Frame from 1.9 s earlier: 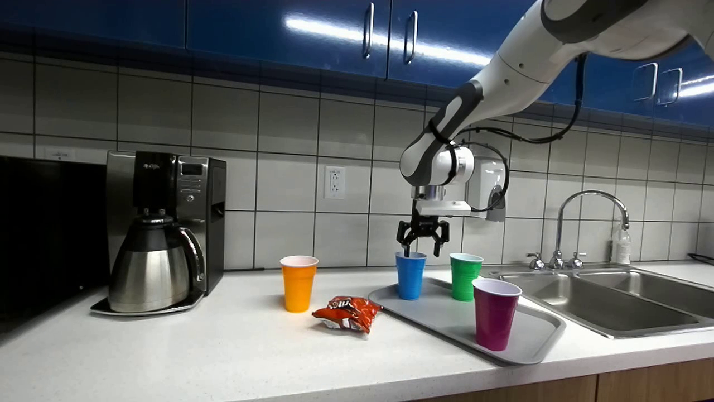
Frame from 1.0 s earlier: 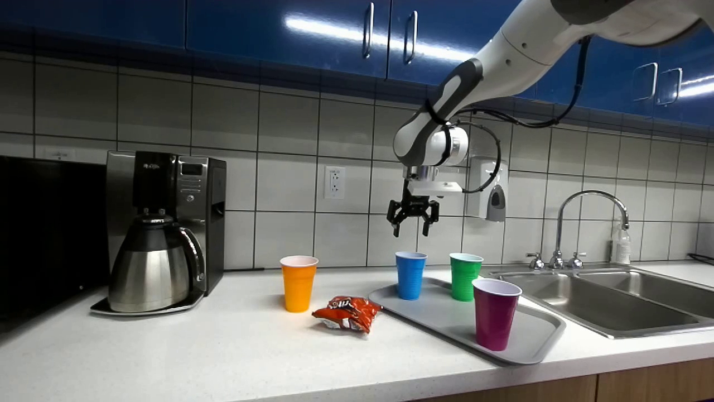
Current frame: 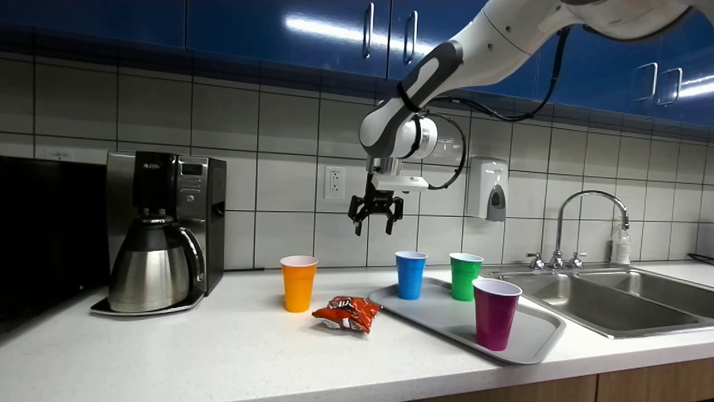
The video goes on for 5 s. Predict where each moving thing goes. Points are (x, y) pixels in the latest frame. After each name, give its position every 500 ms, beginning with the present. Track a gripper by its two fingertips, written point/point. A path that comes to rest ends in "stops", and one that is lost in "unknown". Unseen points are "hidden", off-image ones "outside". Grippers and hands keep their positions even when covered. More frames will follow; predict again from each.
gripper: (387, 233)/(360, 235) (371, 235)/(341, 237) (371, 237)/(341, 238) (367, 237)/(337, 238) (357, 246)/(327, 248) (346, 250)/(316, 251) (336, 255)/(305, 257) (330, 266)/(299, 268) (324, 271)/(298, 273) (314, 279)/(306, 279) (306, 278)/(306, 278)

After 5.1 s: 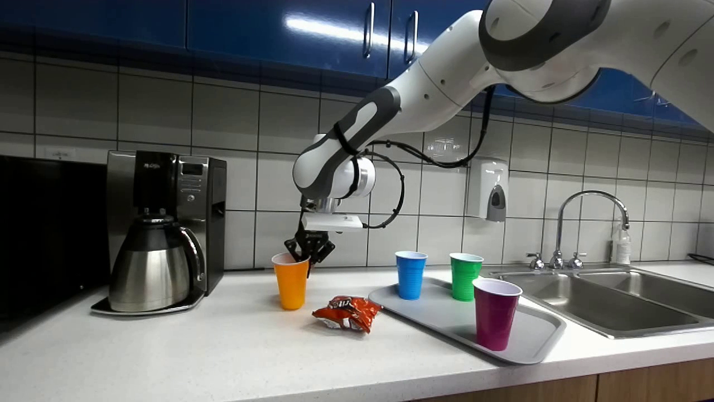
orange plastic cup: (291, 279) (289, 259) (303, 251) (316, 246) (325, 242) (345, 238) (369, 239) (385, 244) (401, 248) (416, 254) (421, 263)
gripper: (305, 276)/(305, 276) (302, 258)/(302, 258) (313, 251)/(313, 251) (328, 244)/(327, 244) (336, 241)/(335, 241) (356, 234)/(355, 235) (381, 236)/(380, 236) (396, 242)/(396, 242) (410, 245)/(410, 245) (428, 251)/(428, 251) (434, 261)/(433, 261)

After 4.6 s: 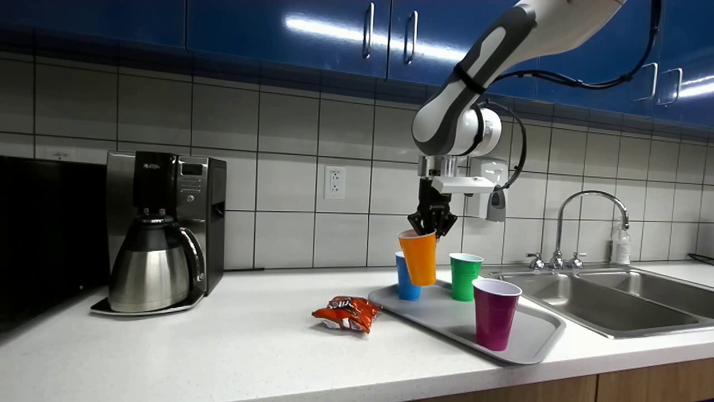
orange plastic cup: (419, 256) (421, 265) (423, 275) (425, 280) (427, 284) (422, 286) stops
gripper: (430, 253)/(430, 253) (434, 263)/(433, 263) (433, 271)/(433, 272) (437, 277)/(436, 277) (439, 281)/(439, 281) (433, 283)/(432, 283) (430, 285)/(429, 285) (434, 280)/(417, 281) (435, 263)/(407, 264) (432, 247)/(404, 248) (430, 235)/(403, 235)

